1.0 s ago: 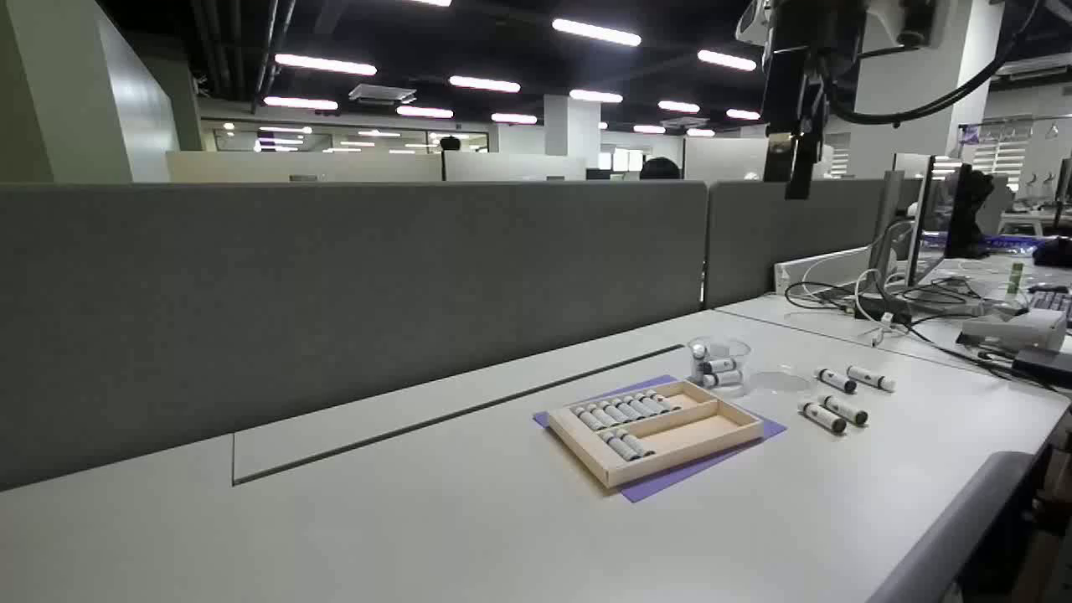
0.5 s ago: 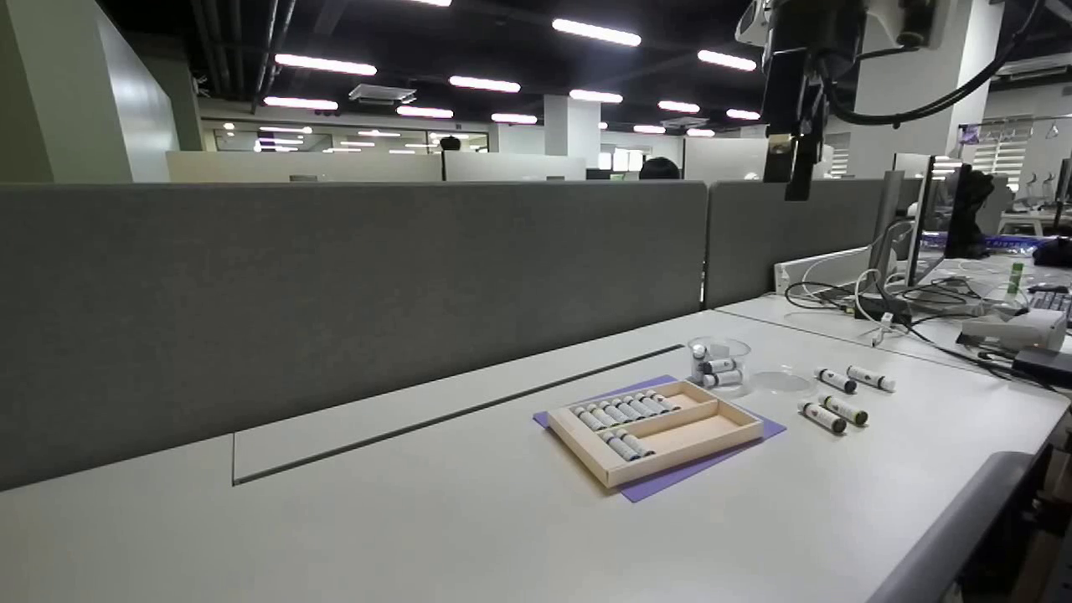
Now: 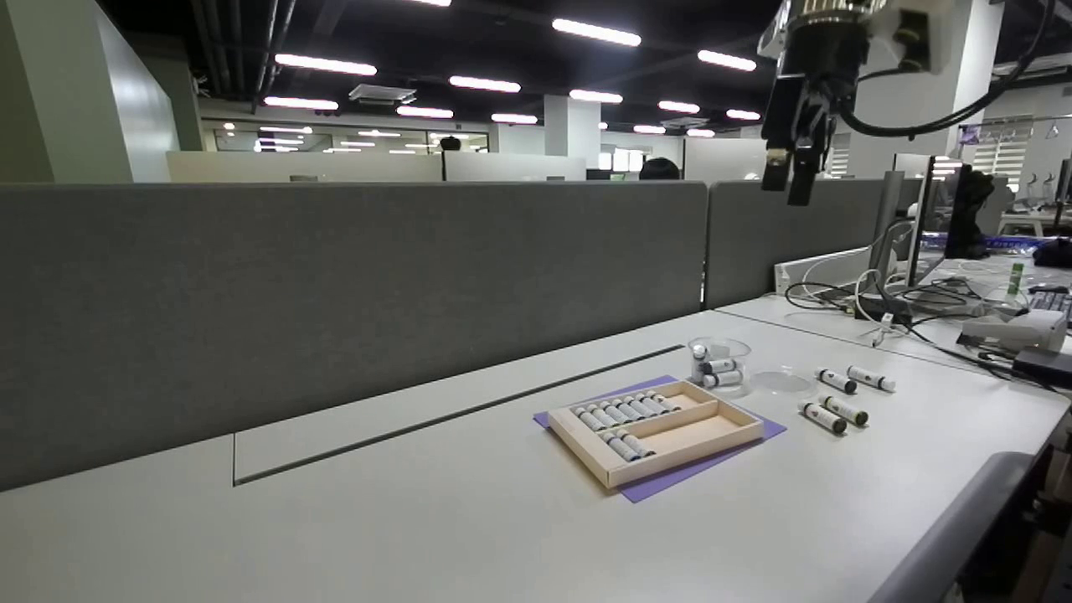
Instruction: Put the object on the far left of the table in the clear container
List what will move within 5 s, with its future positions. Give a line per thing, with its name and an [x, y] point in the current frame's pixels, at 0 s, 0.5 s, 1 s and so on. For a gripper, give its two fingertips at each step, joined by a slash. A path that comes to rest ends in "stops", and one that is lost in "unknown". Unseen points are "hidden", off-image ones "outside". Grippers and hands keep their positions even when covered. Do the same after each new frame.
white-wrapped dark pastel stick: [822, 417] [822, 417] [822, 417] [822, 417] [822, 417] [822, 417] [822, 417] [816, 417] [787, 384] [751, 352] [733, 348]
gripper: [795, 203]/[774, 190] [850, 255]/[819, 256] [874, 295]/[837, 298] [873, 312]/[837, 315] [862, 376]/[825, 382] [852, 408]/[815, 414] [842, 423]/[818, 427] [834, 426]/[826, 428] [802, 395]/[794, 395] [768, 362]/[759, 362] [744, 355]/[736, 354]

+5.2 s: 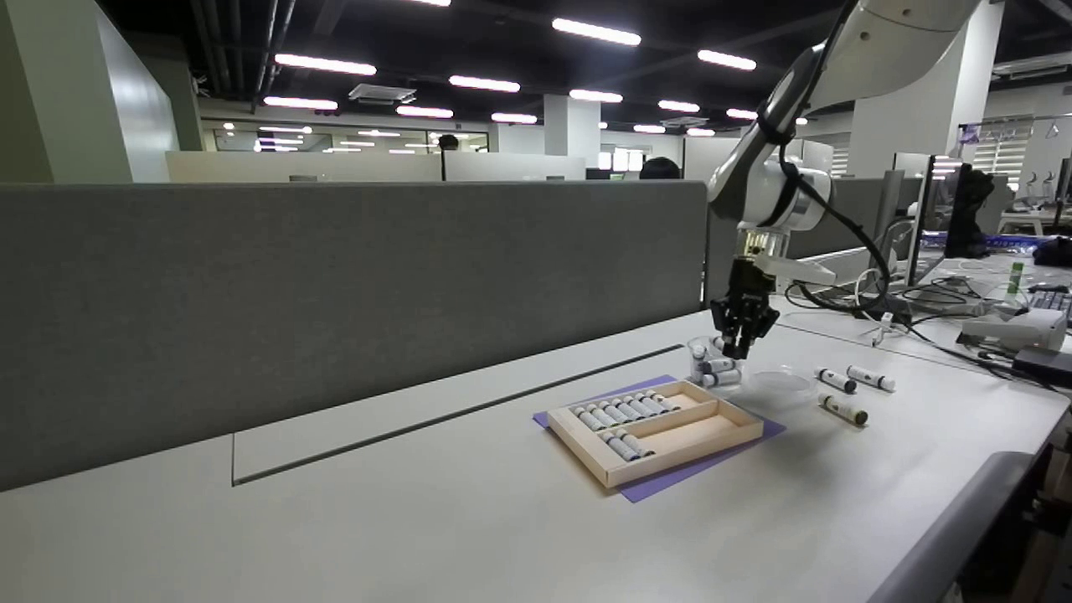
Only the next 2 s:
gripper: [739, 357]/[731, 356] [735, 354]/[726, 352] [731, 342]/[723, 339] [730, 350]/[720, 348] [733, 344]/[702, 335]

